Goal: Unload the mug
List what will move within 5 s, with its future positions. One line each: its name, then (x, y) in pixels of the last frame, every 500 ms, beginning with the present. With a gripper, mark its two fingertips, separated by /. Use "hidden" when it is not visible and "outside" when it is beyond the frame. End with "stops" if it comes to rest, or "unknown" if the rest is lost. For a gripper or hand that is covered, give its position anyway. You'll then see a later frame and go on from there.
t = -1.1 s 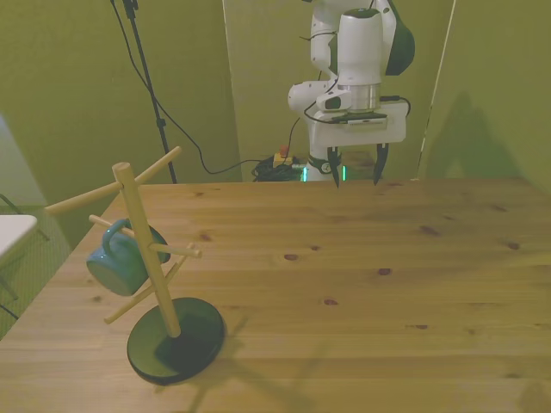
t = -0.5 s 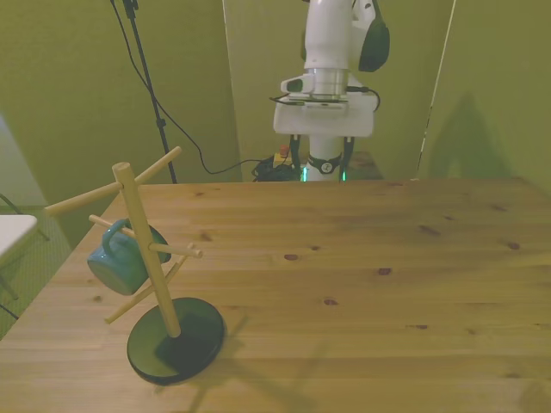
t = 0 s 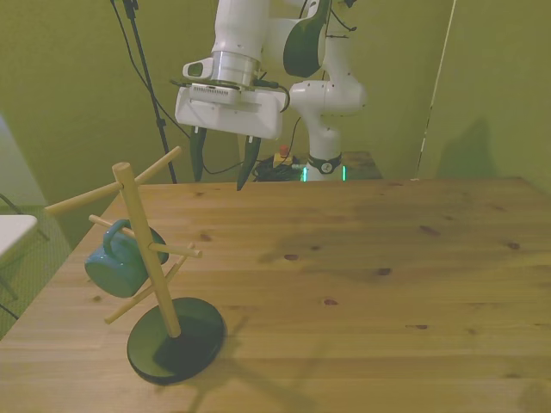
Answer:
blue mug: (127, 260) (127, 260) (127, 259) (127, 259) (128, 258) (125, 260) (125, 260) (126, 259) (130, 253) (136, 245) (125, 233)
gripper: (215, 179)/(253, 186) (166, 177)/(201, 187) (130, 198)/(161, 211) (116, 217)/(147, 231) (106, 230)/(139, 245) (87, 234)/(119, 251) (88, 245)/(121, 261) (104, 250)/(125, 259) (122, 251)/(128, 253) (129, 244)/(129, 244) (124, 229)/(124, 229)

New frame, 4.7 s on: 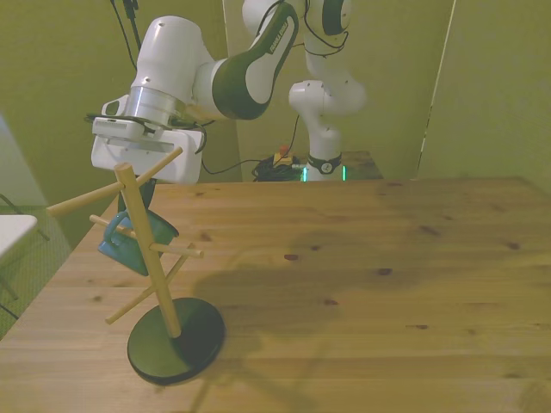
blue mug: (138, 242) (117, 227) (133, 209) (255, 207) (353, 208) (355, 223) (349, 237) (348, 241) (347, 245) stops
gripper: (129, 237)/(129, 237) (113, 224)/(113, 224) (136, 204)/(136, 204) (278, 174)/(278, 174) (337, 205)/(337, 205) (337, 220)/(337, 220) (332, 231)/(332, 231) (333, 235)/(333, 235) (330, 239)/(330, 239) (330, 240)/(331, 240) (321, 233)/(341, 234)

